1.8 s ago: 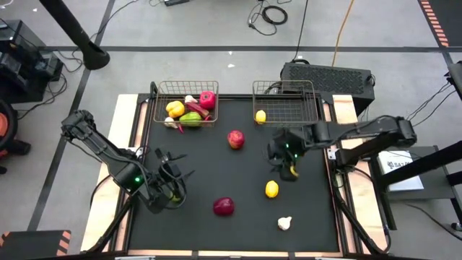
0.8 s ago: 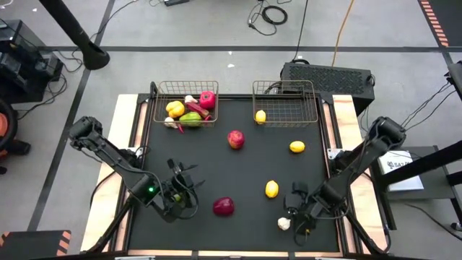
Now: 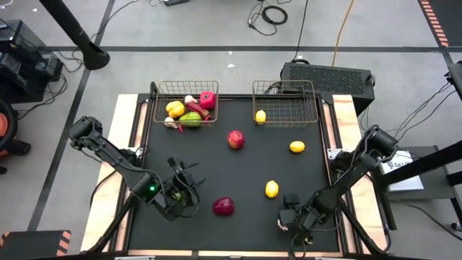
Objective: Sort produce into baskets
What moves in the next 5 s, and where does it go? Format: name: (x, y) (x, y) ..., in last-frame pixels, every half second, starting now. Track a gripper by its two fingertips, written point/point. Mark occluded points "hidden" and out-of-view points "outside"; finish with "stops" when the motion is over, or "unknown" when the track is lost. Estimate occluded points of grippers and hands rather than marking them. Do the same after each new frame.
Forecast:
white garlic bulb: (284, 223) (281, 223) (266, 220) (239, 187) (235, 185) stops
left gripper: (199, 163)/(206, 178) (200, 163)/(207, 178) (201, 162)/(209, 178) (203, 155)/(210, 170) (218, 157)/(221, 173) (230, 164)/(228, 182) (234, 168)/(230, 186) (234, 169)/(230, 186) stops
right gripper: (282, 217)/(284, 230) (280, 218)/(282, 228) (266, 214)/(269, 225) (237, 180)/(242, 194) (231, 178)/(240, 190) (231, 181)/(241, 192) stops

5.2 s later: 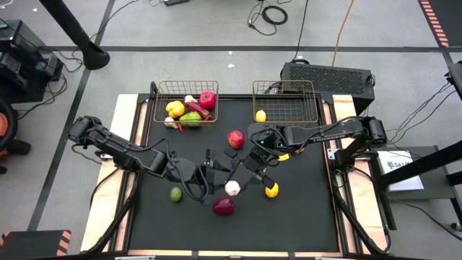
white garlic bulb: (232, 188) (232, 186) (232, 186) (230, 183) (228, 180) (228, 179) (229, 179) (229, 169) (228, 165) (217, 152) (221, 153)
left gripper: (232, 172)/(229, 185) (232, 174)/(229, 183) (232, 174)/(229, 183) (230, 173)/(227, 183) (229, 173)/(226, 183) (229, 174)/(226, 182) (227, 175)/(225, 182) (227, 166)/(226, 173) (226, 161)/(224, 169) (219, 150)/(217, 158) (219, 156)/(219, 165)
right gripper: (227, 181)/(238, 194) (227, 180)/(238, 192) (227, 180)/(238, 192) (226, 175)/(237, 187) (226, 171)/(236, 183) (226, 171)/(236, 183) (226, 170)/(237, 184) (235, 155)/(244, 176) (251, 157)/(258, 179) (251, 171)/(255, 190) (249, 172)/(251, 190)

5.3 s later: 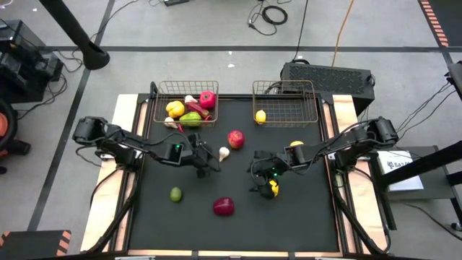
white garlic bulb: (224, 153) (224, 153) (226, 152) (227, 152) (228, 152) (222, 145) (206, 131) (190, 97) (188, 95) (194, 105) (197, 109)
left gripper: (219, 159)/(219, 169) (221, 157)/(222, 165) (222, 155)/(225, 162) (222, 155)/(226, 159) (223, 154)/(226, 158) (216, 149)/(220, 153) (200, 136)/(204, 140) (184, 103)/(188, 105) (183, 97)/(187, 102) (191, 103)/(192, 111) (193, 102)/(195, 113)

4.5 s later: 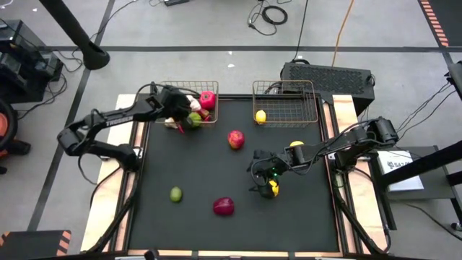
white garlic bulb: (194, 105) (197, 109) (199, 112) (202, 115) stops
left gripper: (191, 103)/(192, 111) (193, 102)/(195, 113) (196, 101)/(198, 115) (199, 100)/(201, 117) (214, 130)/(212, 140) (221, 135)/(218, 146) (224, 138)/(222, 149) (224, 139)/(222, 150) stops
right gripper: (247, 171)/(249, 190) (246, 169)/(248, 189) (245, 168)/(247, 187) (245, 166)/(245, 186) (245, 144)/(245, 163) (242, 131)/(243, 151) (240, 124)/(241, 144) (238, 128)/(238, 147) (238, 127)/(238, 147) (238, 128)/(235, 147) (240, 130)/(234, 149)

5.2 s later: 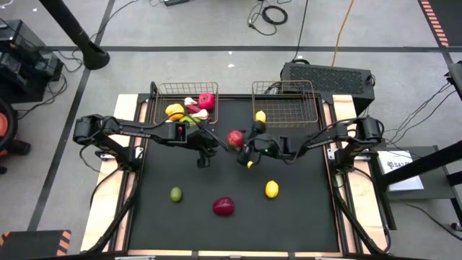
red apple: (235, 139) (235, 139) (235, 139) (236, 139) (237, 139) (237, 140) (236, 140) (237, 138) (241, 128) (264, 104) (283, 90)
right gripper: (240, 131)/(232, 149) (241, 133)/(231, 149) (243, 134)/(231, 149) (244, 131)/(232, 148) (243, 130)/(232, 147) (242, 131)/(232, 147) (241, 133)/(232, 148) (241, 132)/(234, 146) (244, 124)/(240, 135) (264, 99)/(260, 112) (281, 85)/(277, 99)

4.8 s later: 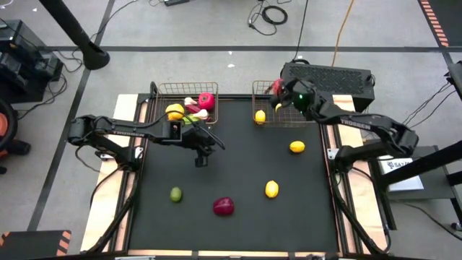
red apple: (280, 87) (287, 95) (290, 102) (284, 109) stops
left gripper: (216, 140)/(214, 152) (215, 144)/(214, 155) (216, 146)/(214, 157) (217, 145)/(216, 157) (210, 147)/(207, 160) (183, 173)/(188, 190) (159, 188)/(170, 196) (168, 188)/(179, 196) (174, 183)/(186, 190) (169, 183)/(182, 187) (172, 181)/(182, 191)
right gripper: (278, 82)/(274, 96) (286, 89)/(282, 102) (289, 96)/(285, 109) (285, 103)/(284, 116) (282, 109)/(278, 118) (279, 123)/(279, 134) (268, 142)/(271, 153) (265, 147)/(267, 157) stops

